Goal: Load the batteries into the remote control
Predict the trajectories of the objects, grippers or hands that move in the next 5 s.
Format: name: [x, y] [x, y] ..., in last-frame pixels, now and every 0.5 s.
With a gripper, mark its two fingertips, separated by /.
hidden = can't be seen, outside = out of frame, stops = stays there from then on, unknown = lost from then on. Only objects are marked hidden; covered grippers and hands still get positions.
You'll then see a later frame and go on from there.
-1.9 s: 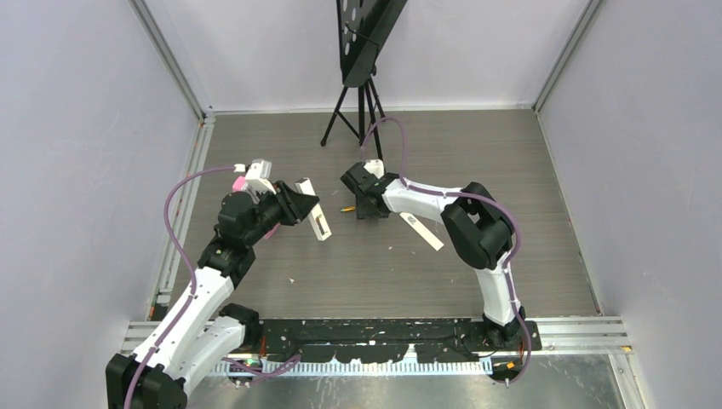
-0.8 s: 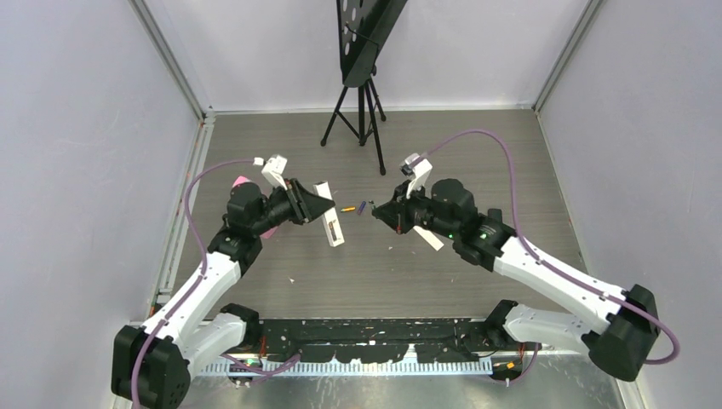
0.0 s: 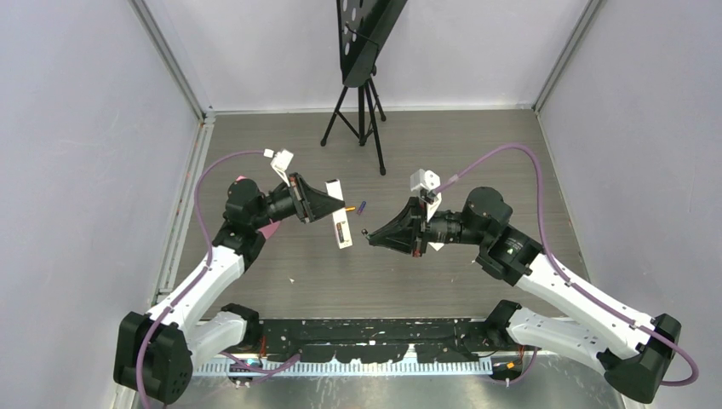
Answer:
white remote control: [340, 214] [340, 210] [338, 209] [338, 211] [336, 211] [325, 208] [314, 204] stops
dark green battery: [365, 234] [378, 207] hidden [402, 242] [402, 242] hidden hidden hidden hidden hidden hidden
robot's left gripper: [341, 200]/[343, 201] [342, 196]/[344, 198] [341, 195]/[343, 197] [340, 197]/[343, 200] [338, 198]/[341, 200] [314, 188]/[319, 188] stops
robot's right gripper: [370, 236]/[370, 236] [381, 212]/[381, 212] [413, 238]/[414, 239] [409, 248]/[410, 249] [402, 223]/[412, 230] [395, 234]/[403, 225] [407, 255]/[409, 245] [402, 246]/[404, 237] [401, 240]/[402, 238] [406, 241]/[408, 238] [402, 236]/[402, 236]

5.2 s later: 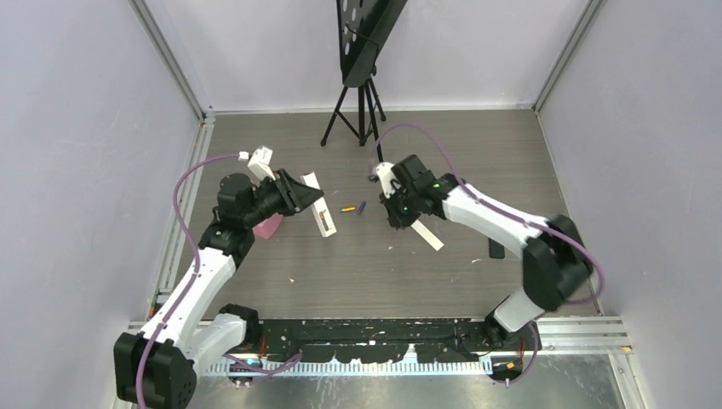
white remote control: [319, 204] [348, 208] [362, 208] [363, 207] [363, 208] [363, 208] [361, 201] [355, 184] [349, 173] stops
dark green battery: hidden [386, 210] [380, 229] [373, 225] [371, 223] hidden hidden [364, 194] [360, 179] stops
robot's left gripper: [316, 192]/[321, 191] [353, 200]/[356, 198] [362, 198]/[364, 194] [363, 196]/[364, 193] [363, 197]/[365, 194] [363, 198]/[365, 194] [363, 197]/[365, 193] [352, 170]/[351, 164] [346, 162]/[343, 156] stops
robot's right gripper: [393, 223]/[393, 223] [388, 215]/[388, 215] [377, 227]/[377, 227] [377, 227]/[378, 227] [375, 224]/[377, 223] [370, 223]/[374, 221] [364, 218]/[381, 214] [376, 186]/[390, 191] [362, 177]/[371, 187] [361, 173]/[368, 182] [359, 177]/[363, 182]

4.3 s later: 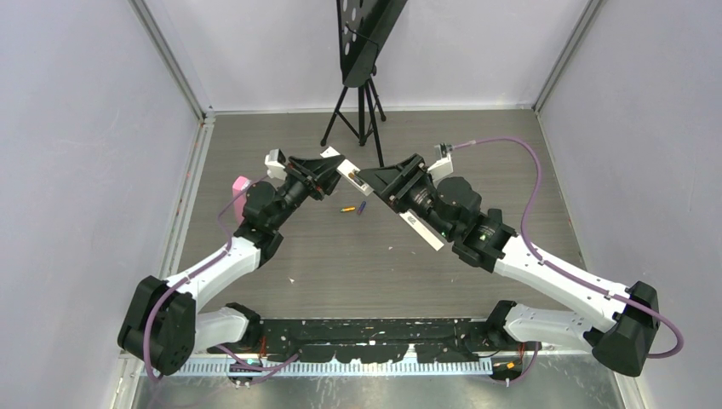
white remote control: [347, 172] [347, 174] [347, 177] [350, 187] [351, 197] [353, 206] [361, 236] [373, 260] stops
dark green battery: [359, 179] [358, 183] [357, 187] [358, 199] [359, 209] hidden hidden hidden hidden [385, 270] [385, 270]
robot's left gripper: [346, 162]/[343, 157] [345, 162]/[343, 156] [345, 160]/[343, 155] [352, 177]/[354, 175] [353, 184]/[356, 182] [347, 190]/[356, 185] [303, 207]/[325, 192] [295, 215]/[318, 199] [302, 212]/[325, 199] [302, 204]/[325, 191] [330, 206]/[349, 199]
robot's right gripper: [360, 172]/[368, 182] [360, 177]/[364, 182] [361, 180]/[365, 185] [366, 203]/[384, 210] [349, 217]/[369, 206] [356, 219]/[365, 212] [372, 257]/[378, 249] [385, 275]/[390, 266] [384, 277]/[391, 264] [381, 254]/[396, 236] [399, 220]/[421, 209]

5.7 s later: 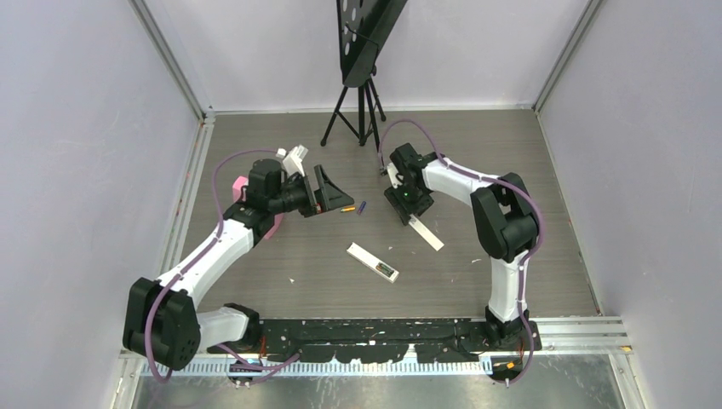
white battery cover: [422, 230] [422, 232] [419, 240] [419, 240] [419, 241] [414, 241] [405, 240] [395, 239] [392, 235] [386, 207] [380, 200]
robot's left gripper: [335, 206]/[353, 199] [344, 213]/[362, 206] [352, 216]/[370, 207] [352, 218]/[370, 208] [354, 219]/[372, 209] [357, 221]/[375, 211] [375, 237]/[394, 229] [390, 233]/[396, 230] [395, 229]/[396, 229] [389, 196]/[389, 196] [381, 187]/[381, 187]
robot's right gripper: [405, 223]/[418, 215] [406, 222]/[413, 217] [401, 225]/[409, 219] [399, 228]/[412, 218] [400, 223]/[407, 218] [397, 219]/[404, 215] [387, 214]/[395, 211] [378, 213]/[387, 211] [377, 204]/[399, 207] [397, 198]/[409, 215] [397, 202]/[406, 219]

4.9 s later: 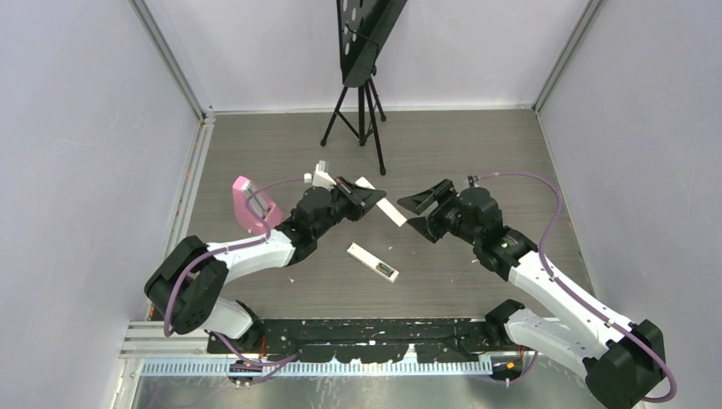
white remote control: [373, 262] [373, 262] [373, 262] [373, 262] [373, 259] [373, 249] [372, 240] [369, 232] stops
white battery cover: [381, 201] [377, 197] [378, 193] [368, 223] [383, 255] [386, 251] [389, 247] [382, 240] [374, 235] [370, 224] [372, 219]
dark green battery: [385, 270] [385, 270] [385, 270] [385, 270] [385, 265] [385, 251] [386, 237] [383, 229] [382, 231] stops
robot's left gripper: [383, 192]/[383, 191] [377, 186]/[377, 185] [376, 186]/[377, 180] [329, 215]/[351, 203] [312, 234]/[335, 224] [325, 239]/[343, 229] [329, 240]/[345, 229] [329, 238]/[345, 227] [325, 234]/[347, 220] [326, 228]/[348, 216] [330, 217]/[352, 208]
robot's right gripper: [399, 202]/[408, 220] [394, 201]/[398, 214] [388, 198]/[388, 198] [381, 222]/[382, 222] [398, 260]/[399, 260] [406, 267]/[407, 267] [401, 246]/[401, 246] [389, 239]/[390, 239] [382, 232]/[383, 232] [378, 220]/[379, 220] [381, 216]/[381, 216]

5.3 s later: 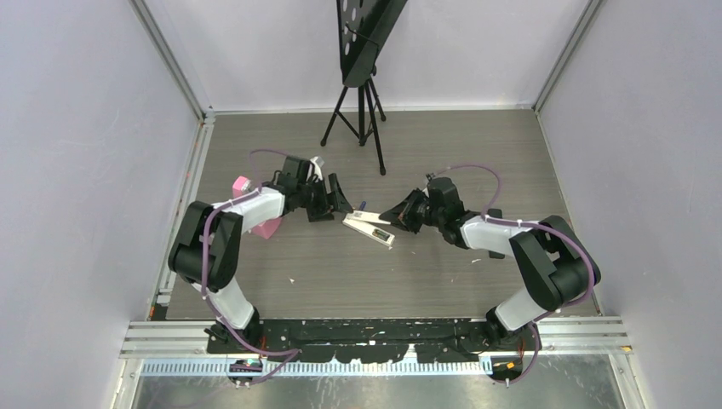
white battery cover: [372, 217] [372, 220] [371, 220] [370, 225] [371, 229] stops
robot's left gripper: [334, 217]/[352, 209] [341, 219]/[354, 213] [338, 219]/[356, 211] [340, 219]/[355, 211] [337, 221]/[351, 215] [338, 224]/[347, 220] [346, 223]/[350, 220] stops
robot's right gripper: [381, 218]/[381, 218] [380, 221]/[380, 221] [379, 219]/[379, 219] [380, 226]/[381, 227] [384, 230]/[384, 231] [386, 233]/[386, 233] [386, 234]/[386, 234] [392, 241]/[399, 246] [399, 243]/[410, 250] [399, 244]/[403, 247] [397, 243]/[400, 245]

